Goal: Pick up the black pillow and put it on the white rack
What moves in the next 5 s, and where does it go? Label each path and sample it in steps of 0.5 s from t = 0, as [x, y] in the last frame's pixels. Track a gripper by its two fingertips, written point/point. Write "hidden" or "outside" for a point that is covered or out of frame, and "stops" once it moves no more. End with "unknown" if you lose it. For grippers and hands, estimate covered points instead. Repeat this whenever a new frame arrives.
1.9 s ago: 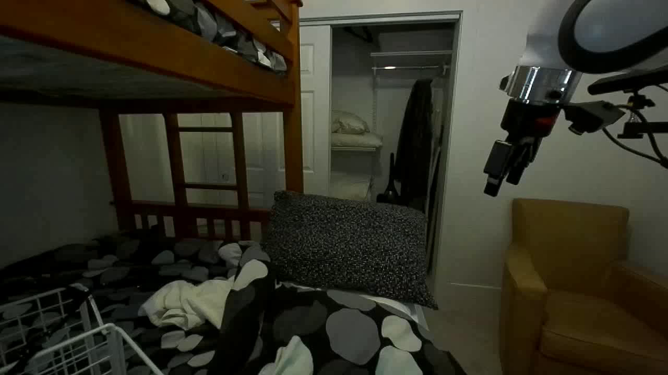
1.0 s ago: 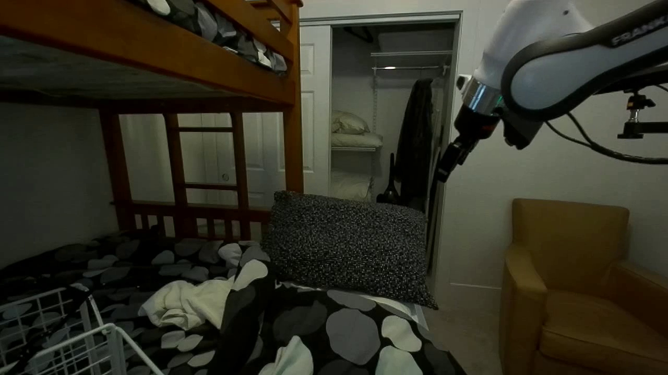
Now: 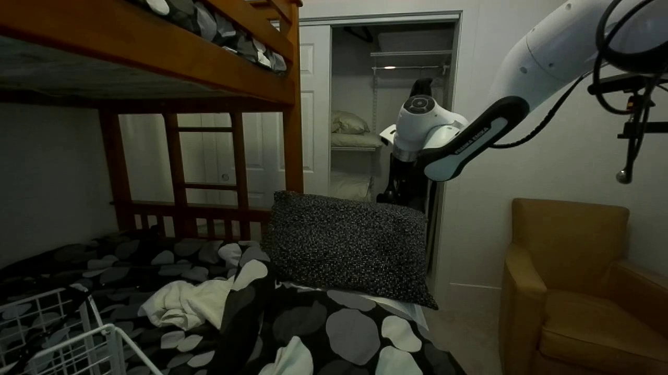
gripper: [397, 170]/[398, 191] [397, 171]/[398, 192] [380, 199]/[379, 217] [365, 211]/[366, 229] [359, 211]/[359, 229] [356, 223]/[351, 241] [363, 237]/[356, 255] [357, 236]/[354, 243] [352, 237]/[352, 237] [326, 206]/[326, 206] [340, 197]/[338, 203]

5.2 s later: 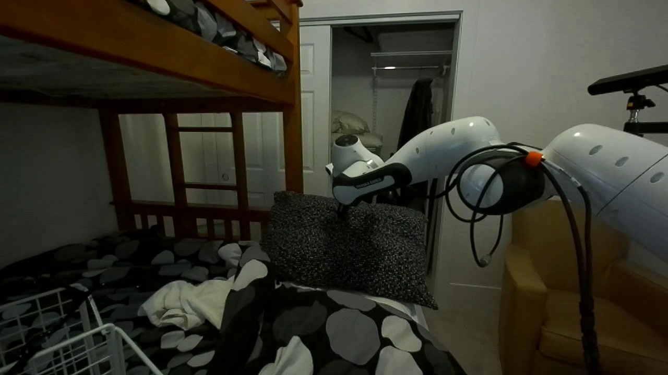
black dotted pillow: [349, 246] [349, 246] [349, 246] [349, 246] [349, 246] [343, 238] [337, 227] [347, 205] [348, 178] [322, 162] [279, 186]
gripper: [347, 208]/[344, 219] [354, 227]/[351, 244] [356, 226]/[350, 244] [352, 232]/[347, 242] [350, 234]/[350, 235] [342, 223]/[342, 223] [327, 193]/[327, 193] [344, 164]/[344, 164] [356, 126]/[356, 126] [329, 103]/[329, 104] [308, 103]/[308, 104]

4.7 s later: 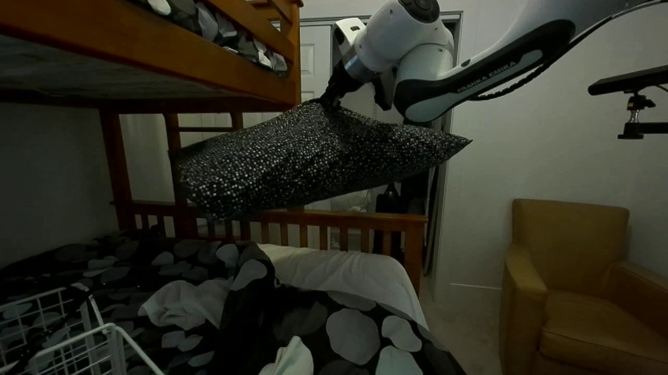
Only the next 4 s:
black dotted pillow: [307, 160] [263, 197] [205, 214] [192, 250] [151, 244] [100, 231] [64, 263] [37, 259] [78, 302]
gripper: [322, 100]/[322, 101] [300, 105]/[300, 106] [277, 103]/[276, 104] [260, 121]/[260, 122] [202, 108]/[202, 109] [124, 111]/[124, 113] outside outside [41, 108]/[29, 148]

